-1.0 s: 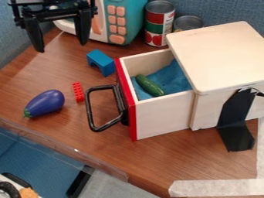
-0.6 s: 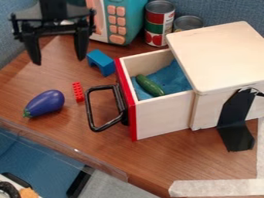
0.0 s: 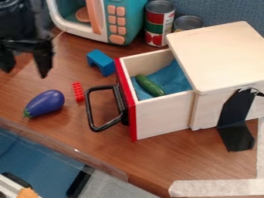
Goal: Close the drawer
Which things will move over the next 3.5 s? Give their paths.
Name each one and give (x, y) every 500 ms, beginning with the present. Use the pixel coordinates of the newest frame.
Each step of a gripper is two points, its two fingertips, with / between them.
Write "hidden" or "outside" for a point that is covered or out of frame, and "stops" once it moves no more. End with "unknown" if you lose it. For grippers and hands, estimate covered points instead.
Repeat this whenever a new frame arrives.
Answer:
wooden drawer with red front: (154, 93) (154, 93) (155, 93) (155, 93) (155, 93) (173, 89) (190, 86) (205, 83)
green toy cucumber: (150, 86) (150, 86) (150, 86) (150, 86) (151, 86) (168, 82) (179, 81) hidden
black robot gripper: (7, 72)/(43, 78) (18, 85)/(43, 101) (34, 93)/(54, 112) (49, 100)/(65, 123) (64, 108)/(76, 135) (81, 103)/(96, 127) (98, 99)/(114, 119) (113, 93)/(130, 112)

